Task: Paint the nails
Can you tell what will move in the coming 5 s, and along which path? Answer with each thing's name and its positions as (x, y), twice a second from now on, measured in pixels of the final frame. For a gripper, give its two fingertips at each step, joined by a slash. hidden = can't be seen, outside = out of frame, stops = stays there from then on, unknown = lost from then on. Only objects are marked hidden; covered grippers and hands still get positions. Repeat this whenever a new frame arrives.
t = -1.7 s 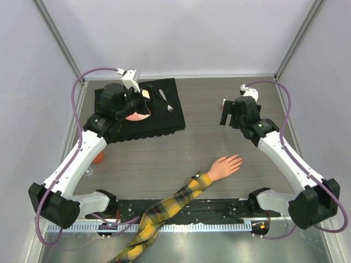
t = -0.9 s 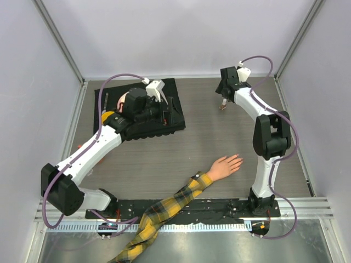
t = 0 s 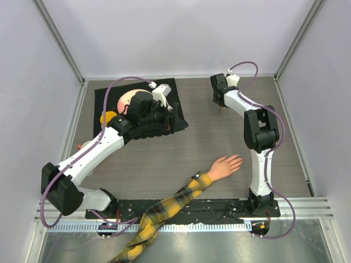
nail polish bottle with white cap: (223, 105) (215, 112) (207, 121) (201, 144) (197, 146) (196, 145) (196, 140) (193, 136) (189, 133) (185, 130) (184, 133)
robot's left gripper: (173, 121)/(188, 124) (173, 120)/(188, 124) (179, 124)/(191, 128) (190, 137)/(193, 143) (195, 144)/(194, 152) (196, 149)/(195, 153) (196, 146)/(196, 148) (188, 134)/(190, 136) (184, 132)/(187, 134) (184, 130)/(186, 132) (188, 151)/(188, 154)
robot's right gripper: (222, 101)/(228, 104) (224, 102)/(226, 102) (208, 119)/(210, 118) (204, 142)/(205, 141) (200, 143)/(201, 142) (199, 142)/(200, 141) (200, 137)/(203, 133) (198, 118)/(207, 119) (184, 126)/(193, 126) (184, 121)/(188, 122) (182, 141)/(182, 140)

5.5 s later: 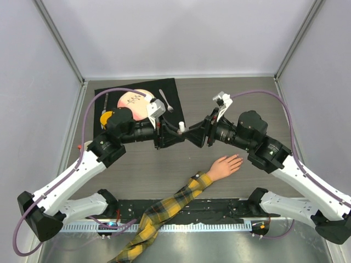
nail polish bottle with white cap: (181, 129) (179, 130) (179, 130) (179, 129) (178, 129) (177, 128) (175, 127) (178, 133) (182, 141) (177, 131) (171, 128)
robot's left gripper: (184, 135)/(185, 138) (181, 134)/(183, 138) (177, 128)/(183, 137) (179, 127)/(184, 136) (182, 132)/(184, 135) (179, 131)/(181, 134) (178, 130)/(180, 133) (179, 133)/(182, 136) (187, 149)/(186, 153) (179, 132)/(181, 135) (173, 129)/(175, 132)
robot's right gripper: (183, 134)/(189, 128) (176, 127)/(183, 124) (181, 127)/(183, 126) (181, 124)/(183, 124) (179, 123)/(181, 123) (181, 121)/(193, 121) (175, 119)/(186, 119) (177, 123)/(179, 123) (179, 139)/(180, 137) (172, 123)/(184, 119) (168, 122)/(175, 121)

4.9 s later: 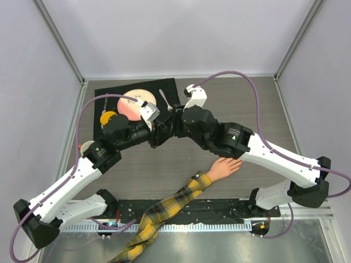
nail polish bottle with white cap: (169, 126) (176, 136) (180, 140) (176, 134) (174, 131) (177, 137) (179, 141) (173, 128) (171, 128) (179, 140) (180, 145)
robot's left gripper: (173, 129)/(175, 132) (179, 139)/(180, 143) (185, 150)/(185, 154) (180, 136)/(181, 139) (178, 134)/(180, 138) (184, 149)/(184, 153) (183, 144)/(184, 148) (176, 131)/(178, 135) (172, 128)/(175, 132) (183, 146)/(183, 150) (184, 152)/(183, 156)
robot's right gripper: (167, 121)/(175, 121) (175, 131)/(177, 130) (179, 142)/(183, 136) (179, 124)/(190, 120) (173, 126)/(178, 124) (177, 140)/(178, 138) (180, 140)/(187, 133) (169, 123)/(182, 120) (168, 122)/(173, 121) (177, 138)/(179, 136) (178, 143)/(181, 136)

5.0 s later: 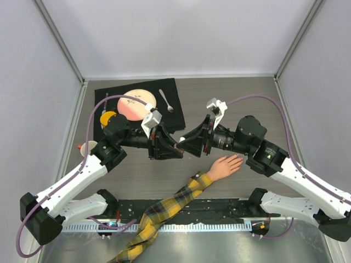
nail polish bottle with white cap: (180, 145) (180, 143) (181, 145) (181, 145) (177, 138) (171, 131) (171, 133) (177, 147) (173, 135) (172, 137) (176, 150)
robot's left gripper: (184, 152)/(183, 156) (178, 136)/(179, 139) (175, 132)/(177, 136) (185, 153)/(184, 157) (182, 142)/(182, 146) (176, 133)/(178, 137) (177, 140)/(178, 144) (182, 153)/(181, 157) (177, 139)/(179, 143) (176, 137)/(177, 141) (181, 157)/(179, 162)
robot's right gripper: (178, 143)/(181, 136) (167, 127)/(179, 122) (170, 124)/(173, 123) (178, 142)/(179, 140) (180, 133)/(187, 127) (168, 125)/(178, 122) (170, 133)/(172, 132) (172, 148)/(176, 138) (172, 133)/(184, 125) (170, 129)/(172, 128) (170, 152)/(173, 144)

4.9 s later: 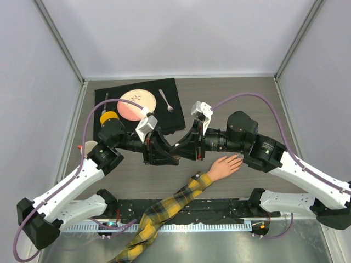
nail polish bottle with white cap: (176, 152) (174, 137) (171, 134) (176, 144) (176, 136) (173, 133) (173, 136) (178, 145) (174, 135) (172, 131) (177, 147)
robot's left gripper: (181, 158)/(179, 162) (179, 141)/(180, 146) (176, 136)/(177, 140) (182, 153)/(181, 157) (180, 141)/(181, 145) (176, 137)/(178, 141) (179, 141)/(180, 145) (184, 150)/(184, 154) (178, 136)/(180, 139) (177, 136)/(179, 140) (182, 153)/(181, 157)
robot's right gripper: (171, 150)/(172, 147) (177, 135)/(189, 127) (171, 128)/(174, 127) (172, 145)/(173, 143) (178, 132)/(187, 127) (168, 132)/(180, 127) (174, 131)/(177, 129) (174, 143)/(178, 136) (171, 127)/(186, 120) (173, 128)/(174, 128) (172, 147)/(175, 141)

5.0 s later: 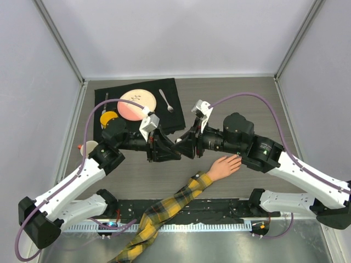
nail polish bottle with white cap: (177, 147) (178, 142) (176, 140) (178, 153) (178, 143) (177, 136) (176, 140) (179, 142) (178, 137) (177, 143) (177, 152)
robot's left gripper: (182, 153)/(181, 157) (182, 146)/(182, 150) (180, 143)/(180, 147) (181, 164)/(179, 168) (182, 145)/(183, 149) (180, 141)/(181, 145) (182, 156)/(181, 161) (183, 144)/(183, 148) (182, 139)/(183, 143) (182, 162)/(180, 166) (184, 151)/(183, 155)
robot's right gripper: (172, 147)/(175, 141) (175, 130)/(186, 124) (171, 135)/(176, 132) (172, 154)/(173, 151) (175, 143)/(188, 130) (174, 135)/(182, 130) (175, 151)/(176, 148) (178, 144)/(192, 132) (179, 131)/(186, 128) (172, 155)/(173, 152) (172, 152)/(179, 139)

